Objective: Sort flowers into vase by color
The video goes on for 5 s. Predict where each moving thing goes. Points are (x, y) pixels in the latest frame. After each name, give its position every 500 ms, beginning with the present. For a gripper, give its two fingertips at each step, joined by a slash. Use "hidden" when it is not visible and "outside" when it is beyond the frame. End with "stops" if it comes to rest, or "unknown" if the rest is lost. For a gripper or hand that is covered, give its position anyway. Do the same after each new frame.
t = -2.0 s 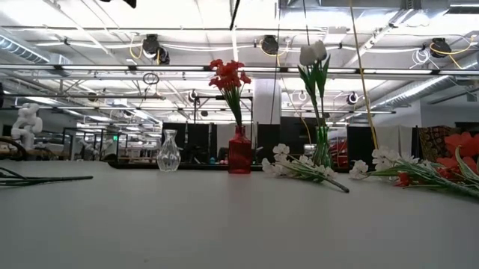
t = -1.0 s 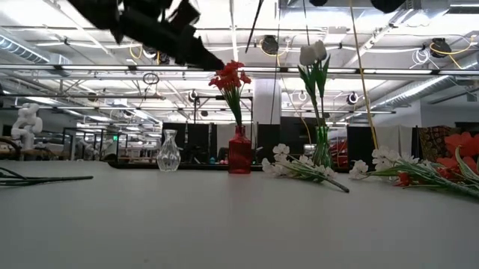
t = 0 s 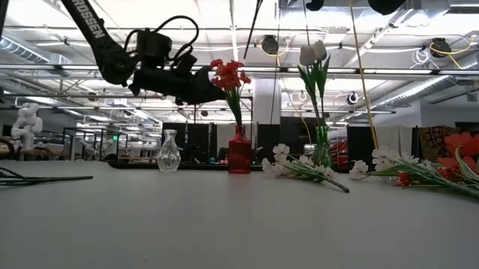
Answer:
red flower bunch: (231, 89) (233, 88) (234, 86) (232, 80) (229, 77) (228, 77) stops
red flower bunch: (254, 25) (257, 26) (255, 26) (246, 28) (240, 36) (238, 43) (236, 51) (234, 58) (235, 69) (239, 82) (244, 87)
robot's left gripper: (216, 98)/(225, 94) (228, 100)/(235, 96) (233, 90)/(233, 90) (231, 82)/(232, 82) (226, 76)/(226, 75) (225, 78)/(225, 78) (225, 78)/(225, 78) (225, 78)/(225, 78) (225, 79)/(225, 79) stops
robot's right gripper: outside outside outside (242, 7)/(242, 7) (238, 38)/(238, 38) (236, 56)/(236, 56) (236, 67)/(236, 67) (236, 73)/(236, 73) (231, 81)/(241, 81) (228, 89)/(248, 91) (235, 79)/(255, 81)

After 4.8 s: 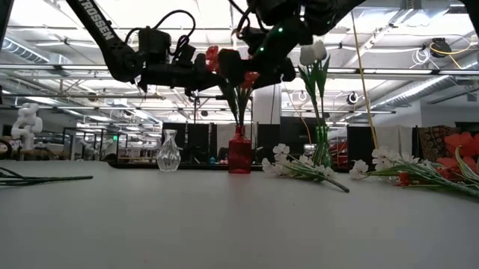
red flower bunch: (451, 165) (451, 165) (451, 165) (451, 165) (451, 165) (441, 167) (429, 168) (419, 170) hidden hidden hidden
white flower bunch: (413, 173) (413, 173) (413, 173) (413, 173) (413, 173) (403, 173) (390, 174) (381, 175) (387, 176) (393, 176) (398, 177)
robot's left gripper: (225, 80)/(225, 80) (224, 88)/(226, 86) (212, 91)/(217, 85) (202, 74)/(204, 66) (208, 70)/(209, 61) (210, 71)/(209, 59) (212, 69)/(211, 58) (211, 70)/(211, 59) (213, 67)/(213, 56) (217, 59)/(215, 46) (229, 14)/outside
robot's right gripper: (231, 85)/(252, 87) (244, 50)/(264, 54) outside/(288, 6) (332, 11)/(347, 29) (417, 42)/(449, 63) (468, 151)/outside (473, 191)/outside outside outside (393, 11)/(394, 11) outside

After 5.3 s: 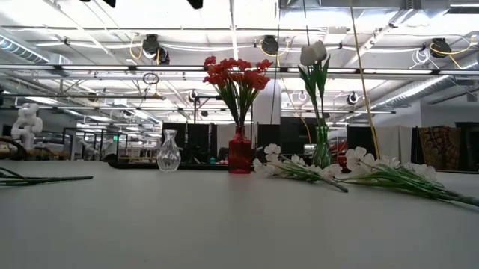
robot's left gripper: outside outside outside outside outside (284, 21)/(284, 20) (267, 45)/(267, 44) (264, 52)/(264, 51) (252, 61)/(252, 55) (220, 86)/(227, 84) (228, 100)/(243, 99)

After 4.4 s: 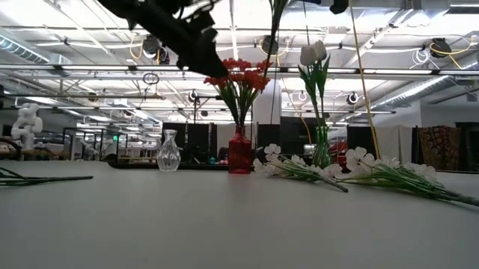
red flower bunch: (228, 87) (229, 87) (230, 87) (233, 88) (237, 88) (239, 89) (239, 88) (235, 83) stops
red flower bunch: (275, 31) (276, 31) (277, 31) (276, 32) (274, 33) (272, 35) (264, 38) (252, 40) (246, 43) (243, 46) (244, 49)
robot's left gripper: (221, 77)/(227, 75) (229, 103)/(242, 101) (226, 96)/(241, 94) (231, 96)/(241, 93) (234, 108)/(243, 107) (238, 101)/(243, 101) (241, 99)/(241, 99) (238, 89)/(239, 89) stops
robot's right gripper: outside outside outside outside outside outside outside (253, 21)/(253, 21) (242, 37)/(242, 37) (243, 53)/(243, 53) (243, 56)/(243, 56)

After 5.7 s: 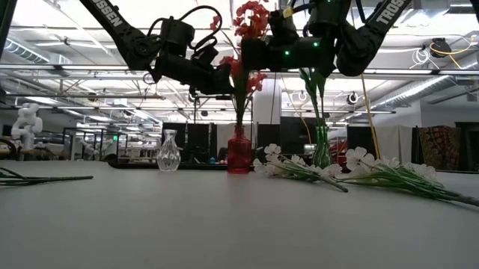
red flower bunch: (244, 52) (245, 55) (246, 57) (246, 60) (246, 64) (244, 67) (241, 71) (241, 75) (242, 78) stops
robot's left gripper: (235, 90)/(235, 90) (234, 94)/(234, 94) (233, 87)/(233, 87) (232, 94)/(232, 94) (231, 97)/(231, 97) (225, 104)/(231, 103) (208, 100)/(217, 97) (210, 102)/(218, 99) (213, 100)/(221, 97) (201, 95)/(207, 91) (190, 58)/(190, 49)
robot's right gripper: (246, 57)/(246, 57) (246, 56)/(246, 56) (248, 59)/(248, 59) (247, 69)/(247, 69) (247, 78)/(249, 78) (247, 84)/(251, 85) (249, 88)/(249, 88) (250, 96)/(251, 96) (251, 104)/(253, 104) (256, 100)/(265, 102) (297, 105)/(309, 111)

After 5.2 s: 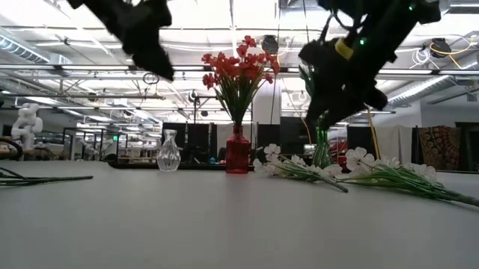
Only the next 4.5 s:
white flower bunch: (295, 168) (295, 168) (271, 107) (247, 47) (238, 13) (246, 97) (252, 156) (254, 164) (226, 131) (210, 112)
white flower bunch: (398, 177) (398, 177) (350, 158) (302, 138) (303, 109) (288, 146) (258, 174) (258, 174) (251, 174) (247, 174)
robot's left gripper: (174, 79)/(174, 72) (148, 116)/(148, 110) (146, 112)/(147, 111) (162, 49)/(156, 33) outside (201, 38)/(197, 15) (194, 47)/(187, 22) (170, 42)/(159, 18) (168, 44)/(157, 21) (173, 13)/outside
robot's right gripper: (306, 123)/(319, 128) (299, 165)/(315, 168) (303, 184)/(310, 184) (267, 96)/(267, 96) (243, 13)/(244, 14) (243, 20)/(248, 25) (263, 60)/(266, 61) (242, 164)/(255, 161) (244, 174)/(245, 174) (223, 69)/(223, 70)

